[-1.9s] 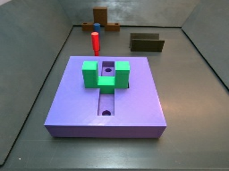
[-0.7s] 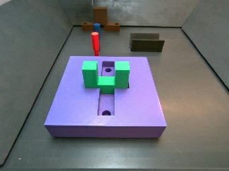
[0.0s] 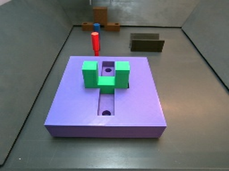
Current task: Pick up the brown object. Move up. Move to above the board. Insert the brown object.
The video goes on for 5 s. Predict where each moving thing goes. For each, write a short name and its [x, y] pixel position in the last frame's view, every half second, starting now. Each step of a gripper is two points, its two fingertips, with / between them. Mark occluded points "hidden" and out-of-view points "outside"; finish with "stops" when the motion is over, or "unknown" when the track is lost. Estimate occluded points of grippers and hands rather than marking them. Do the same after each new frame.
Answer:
gripper: [110, 5]/[91, 4] [110, 9]/[91, 8] [110, 15]/[92, 15] [106, 16]/[95, 16] [103, 16]/[95, 16] [104, 15]/[95, 15] [102, 16]/[94, 16] [101, 5]/[93, 4] outside outside outside

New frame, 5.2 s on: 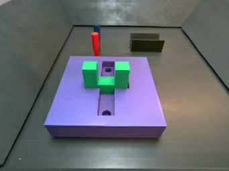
brown T-shaped block: hidden hidden hidden [129, 6] [113, 20] [112, 36] [111, 49] [109, 58] [106, 68] [107, 73] [108, 79]
gripper: outside outside outside outside [117, 2]/outside [114, 24]/[104, 17] [112, 31]/[108, 23] [106, 40]/[106, 31] [105, 52]/[105, 42] [103, 68]/[104, 58] [107, 67]/[108, 57]

